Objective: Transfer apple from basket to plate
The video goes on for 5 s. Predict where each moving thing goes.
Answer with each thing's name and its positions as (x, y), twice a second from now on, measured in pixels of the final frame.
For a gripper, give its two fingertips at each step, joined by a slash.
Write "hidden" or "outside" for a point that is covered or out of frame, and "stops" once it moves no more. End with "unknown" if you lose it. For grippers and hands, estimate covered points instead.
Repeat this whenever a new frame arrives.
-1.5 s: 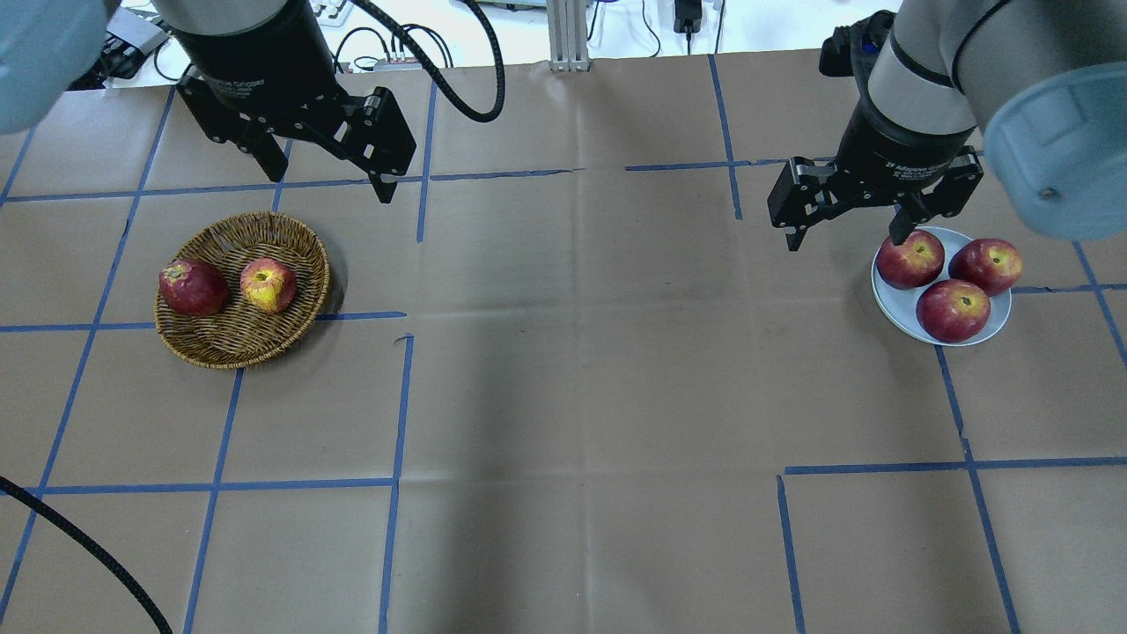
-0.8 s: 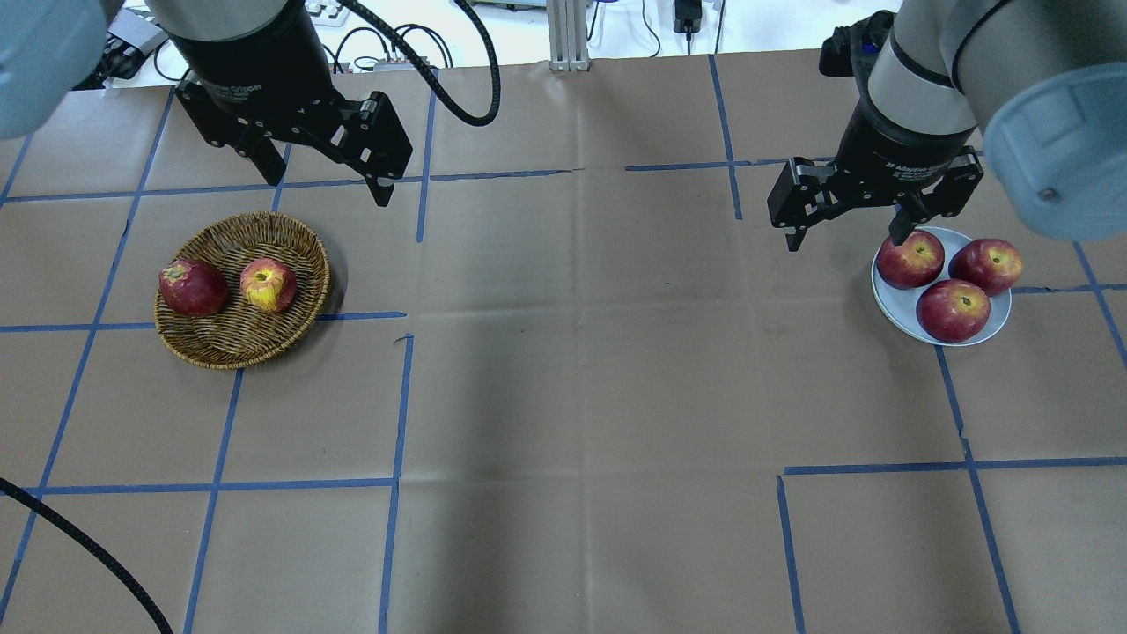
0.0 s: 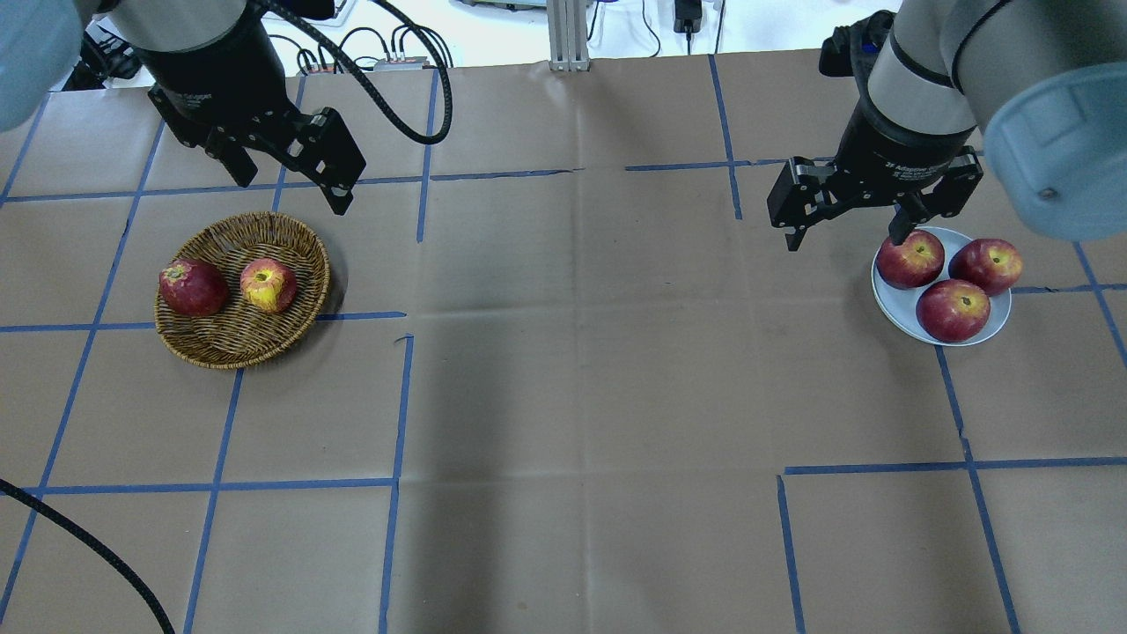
red-yellow apple: (268, 284) (268, 284) (268, 284) (268, 284) (268, 284) (268, 284) (269, 278) (315, 242) (447, 232) (554, 262) (578, 283)
robot's left gripper: (253, 181)/(341, 206) (231, 208)/(303, 233) (230, 243)/(288, 269) (228, 254)/(281, 278) (242, 269)/(291, 290) (253, 277)/(298, 295) (264, 280)/(291, 291) (301, 234)/(331, 243) (434, 223)/(468, 229) (546, 262)/(579, 266) (560, 287)/(592, 291)

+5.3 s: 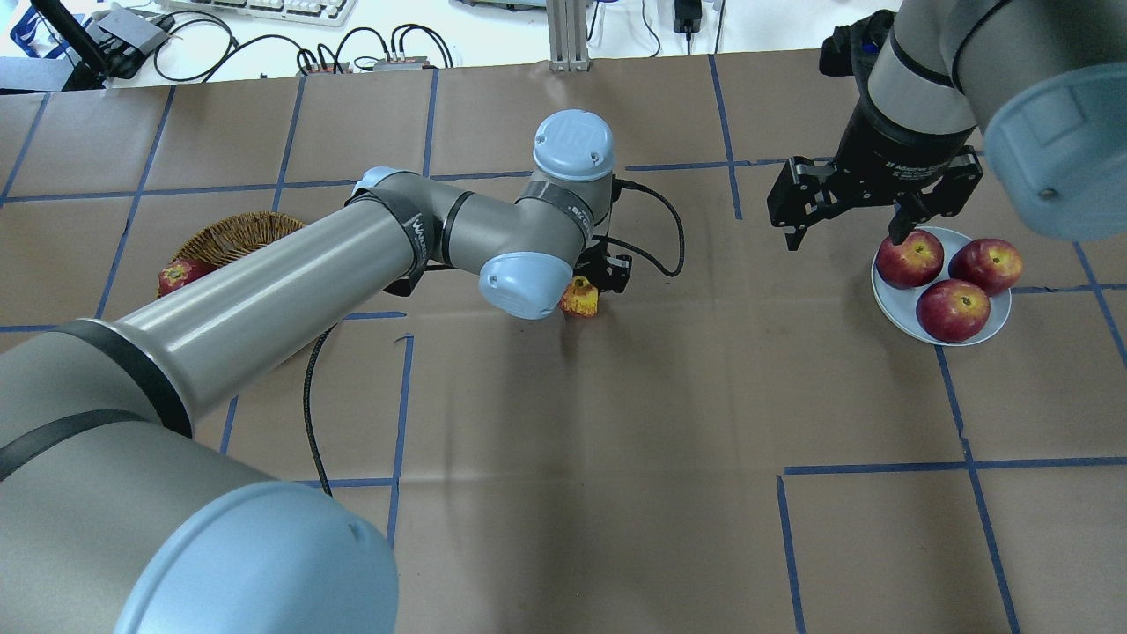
red-yellow apple: (579, 289) (579, 289) (579, 289) (579, 289) (579, 289) (579, 289) (579, 289) (579, 289) (579, 289) (584, 281) (639, 245)
robot's left gripper: (560, 289)/(592, 293) (554, 287)/(600, 292) (542, 268)/(605, 275) (474, 236)/(547, 246) (348, 234)/(437, 245) (306, 234)/(402, 242) (281, 237)/(375, 240) (280, 248)/(373, 250) stops
robot's right gripper: (794, 241)/(889, 236) (794, 241)/(889, 236) (794, 241)/(889, 236) (792, 238)/(887, 234) (720, 217)/(808, 215) (591, 219)/(666, 221) (554, 249)/(619, 251) (555, 277)/(616, 279) (554, 286)/(611, 288) (568, 280)/(602, 282) (608, 245)/(643, 247)

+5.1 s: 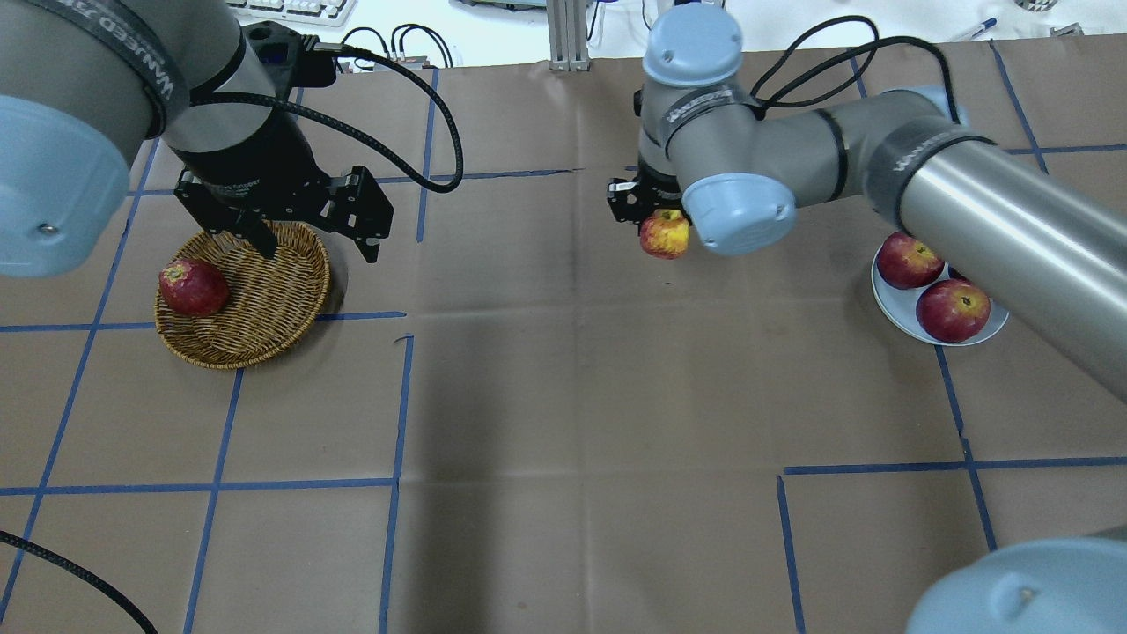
red-yellow apple: (666, 231) (832, 202) (929, 217) (964, 227) (977, 245) stops
robot's right gripper: (641, 230)/(677, 232) (800, 196)/(839, 195) (912, 215)/(950, 211) (943, 224)/(978, 219) (944, 245)/(978, 240) (947, 251)/(982, 247) (941, 243)/(1007, 235) (914, 217)/(986, 211) (824, 225)/(908, 221) (793, 232)/(883, 227) (793, 231)/(884, 225)

